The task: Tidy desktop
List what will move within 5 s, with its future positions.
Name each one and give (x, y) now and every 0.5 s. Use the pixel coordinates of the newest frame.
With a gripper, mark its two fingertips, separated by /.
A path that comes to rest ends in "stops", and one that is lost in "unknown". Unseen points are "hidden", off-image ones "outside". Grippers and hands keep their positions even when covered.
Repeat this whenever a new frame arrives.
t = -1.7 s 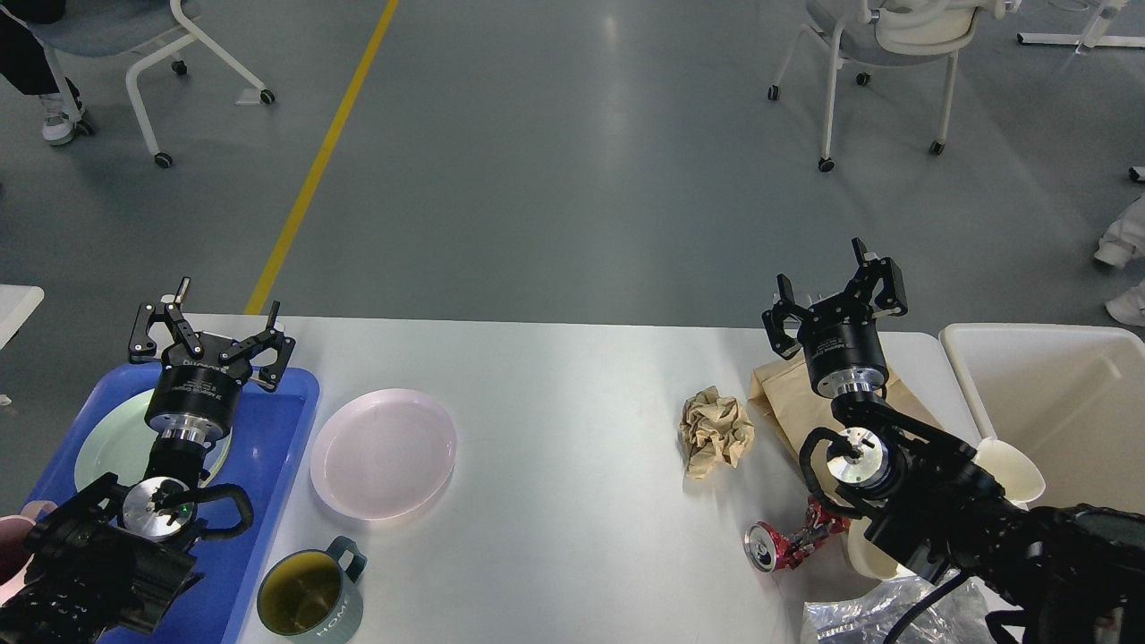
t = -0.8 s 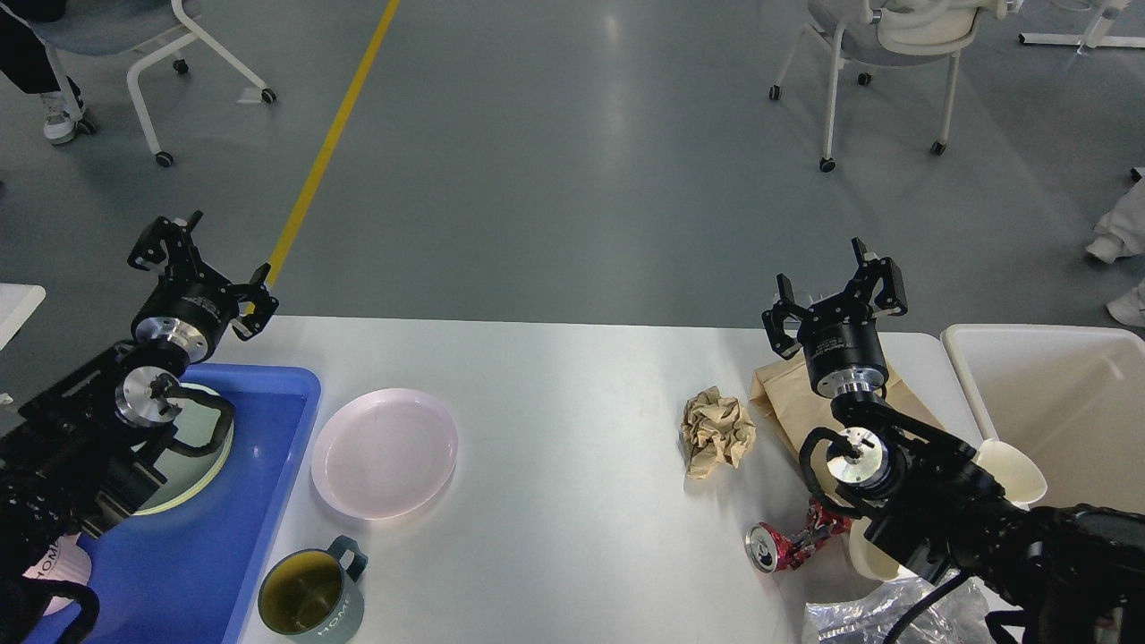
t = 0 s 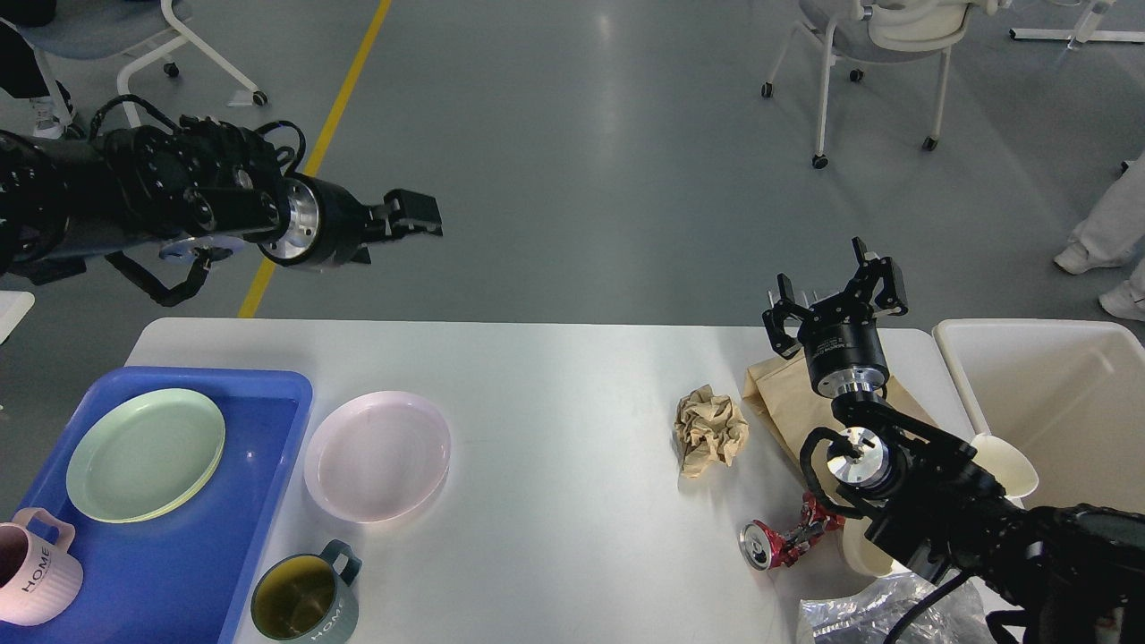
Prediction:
robot's left gripper: (433, 237)/(366, 260) (492, 259)/(417, 274) (483, 272)/(409, 289) (500, 284)/(426, 303) (400, 419)/(316, 426) (285, 542)/(193, 544) (259, 588)/(172, 590) (281, 598)/(201, 604) (301, 600)/(239, 610) (300, 611)/(257, 618) (282, 615)/(282, 615)

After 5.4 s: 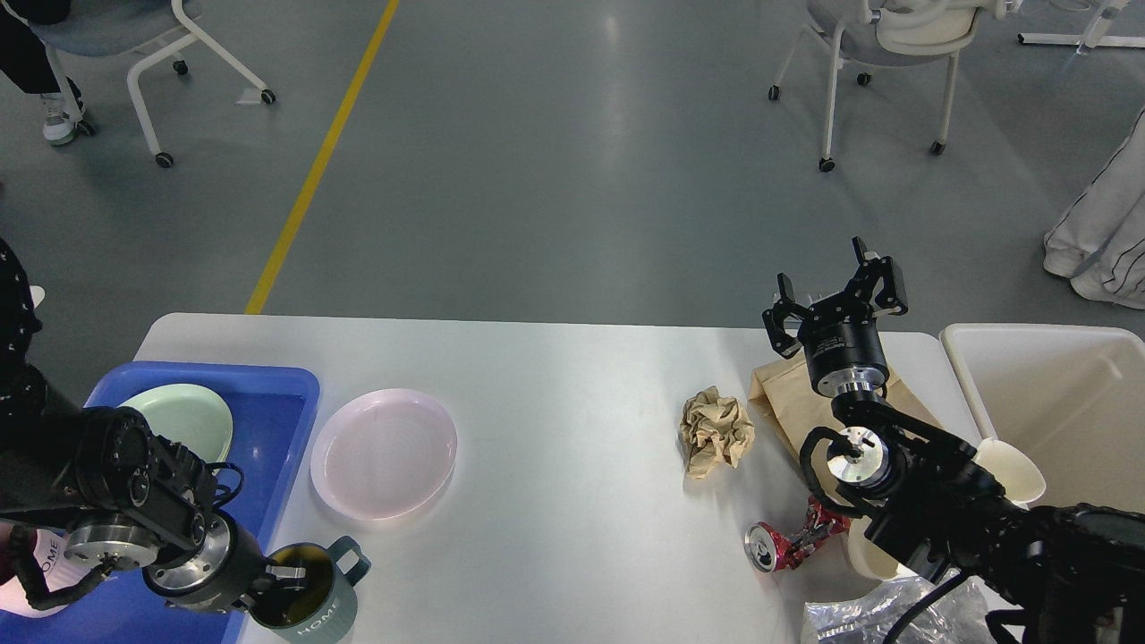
teal HOME mug: (308, 592) (218, 384) (123, 269) (59, 489) (79, 538) (111, 563) (118, 577) stops
robot's left gripper: (268, 609)/(268, 609) (167, 389)/(167, 389) (81, 279)/(81, 279) (7, 518)/(7, 518) (26, 598)/(26, 598) (64, 596)/(64, 596) (92, 597)/(55, 616) (118, 578)/(28, 626) (27, 417)/outside (182, 418)/(102, 474) (304, 463)/(251, 524)

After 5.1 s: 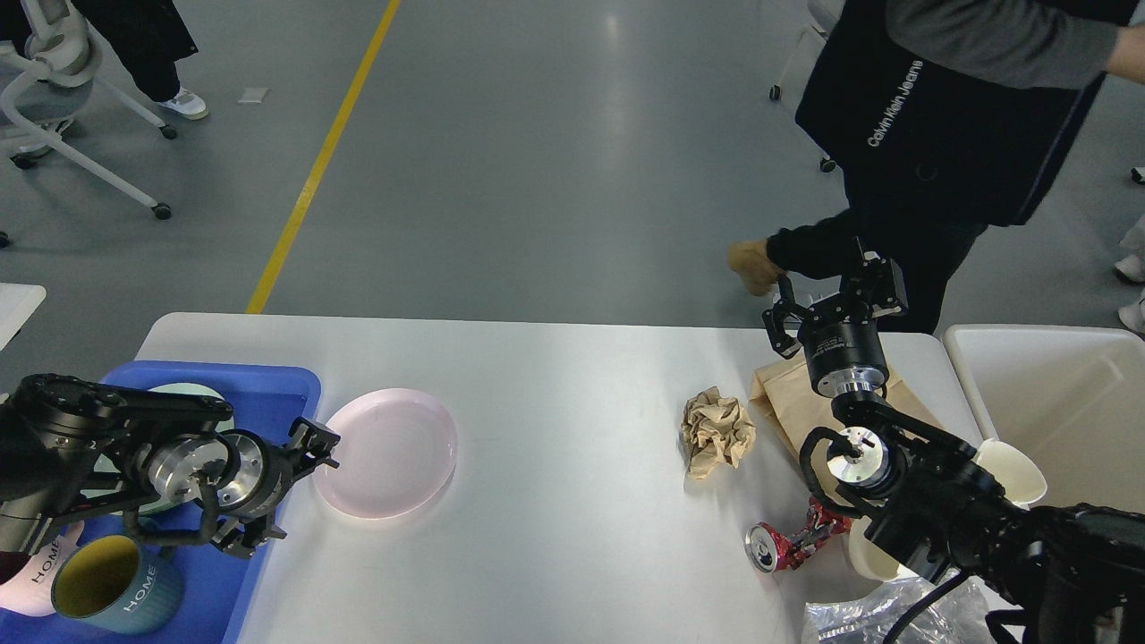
pink plate: (383, 454) (383, 454) (391, 451) (413, 446) (397, 419) (231, 335) (94, 369) (50, 413) (70, 412) (96, 426) (118, 429)
robot's left gripper: (323, 469)/(275, 531) (350, 485)/(320, 536) (349, 496)/(344, 504) (365, 515)/(365, 515) (327, 463)/(327, 463) (139, 234)/(139, 234) outside outside outside (30, 492)/(30, 492) (77, 489)/(65, 506)

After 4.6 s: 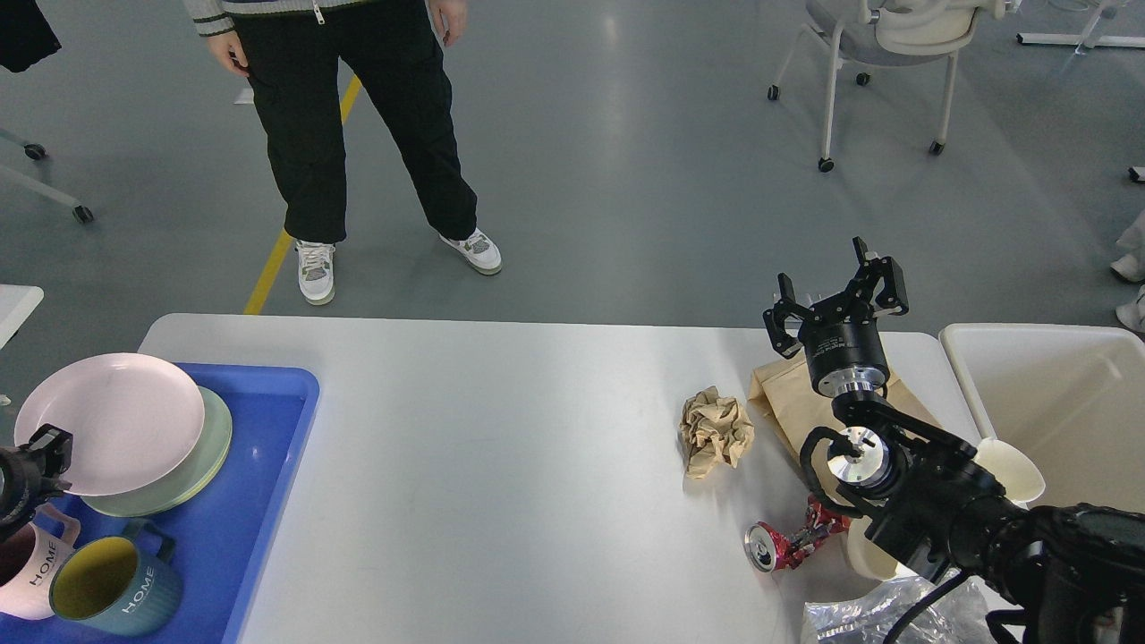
pink plate: (109, 424) (121, 431) (126, 435) (126, 437) (128, 438) (140, 445) stops
robot's left gripper: (47, 490)/(47, 490) (77, 485)/(56, 514) (78, 469)/(32, 533) (83, 470)/(34, 536) (84, 470)/(35, 537) (92, 473)/(42, 540) stops

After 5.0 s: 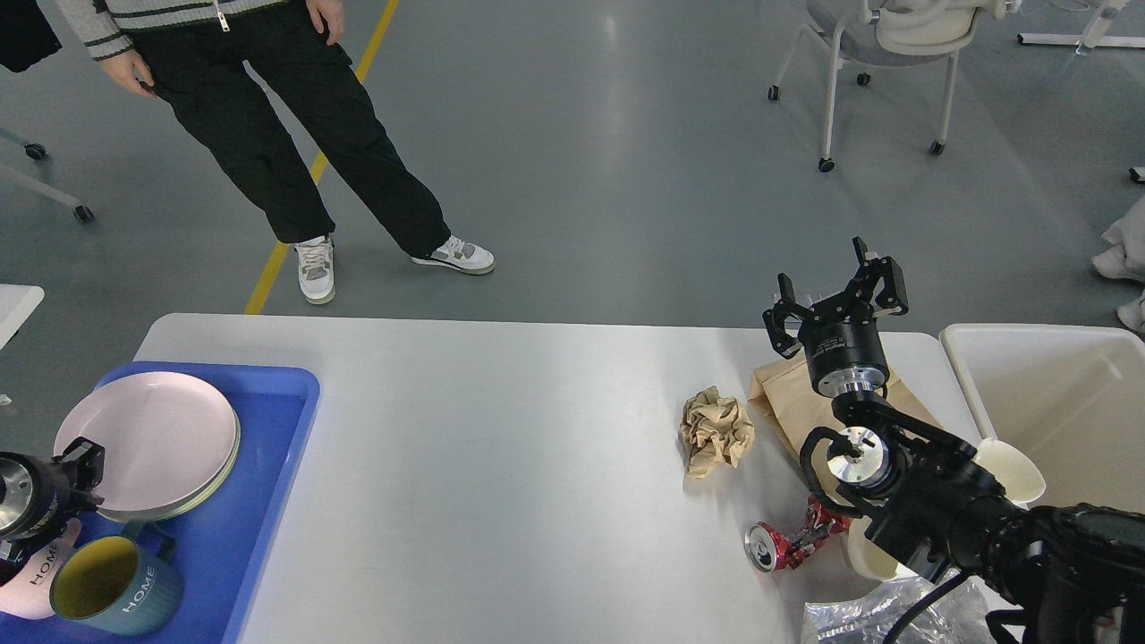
pink plate: (145, 442) (156, 445) (161, 451) stops
robot's left gripper: (100, 471)/(48, 540) (110, 474)/(57, 544) (100, 467)/(48, 537) (63, 462)/(9, 534) (58, 389)/(18, 464) (71, 274)/(70, 351) (35, 217)/(77, 287) (282, 211)/(334, 262) (351, 227)/(404, 275) (303, 236)/(363, 279) (287, 233)/(350, 273)

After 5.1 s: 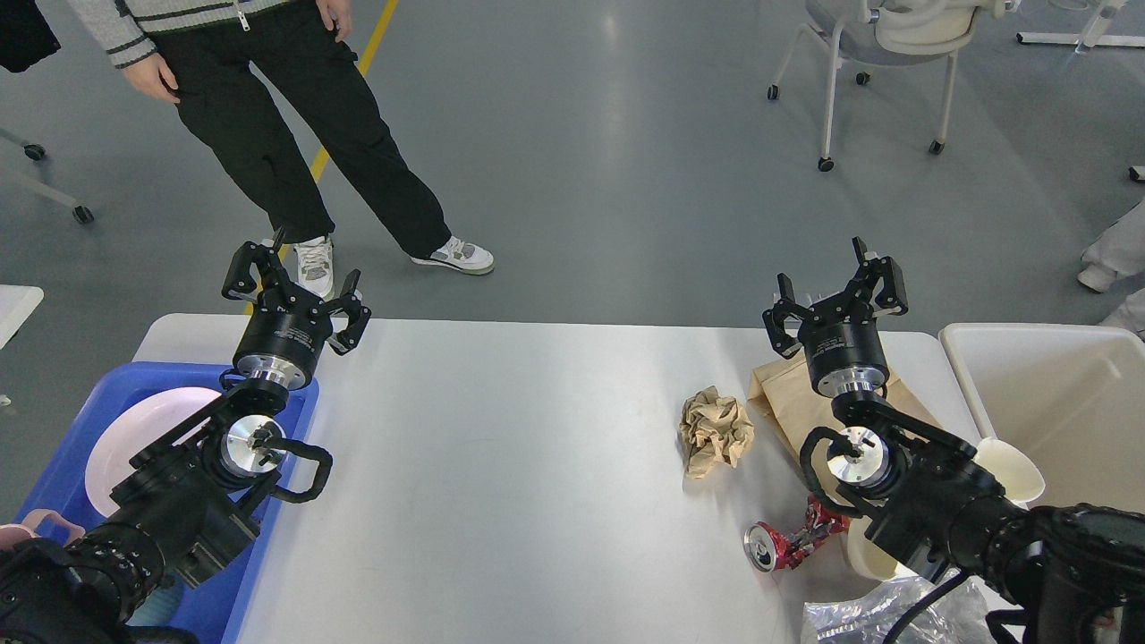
robot's right gripper: (856, 237)/(789, 270) (858, 237)/(791, 270) (845, 170)/(783, 214) (938, 45)/(901, 120) (929, 116)/(918, 194) (870, 302)/(947, 335) (765, 366)/(858, 400) (912, 472)/(1013, 525) (989, 635)/outside outside outside

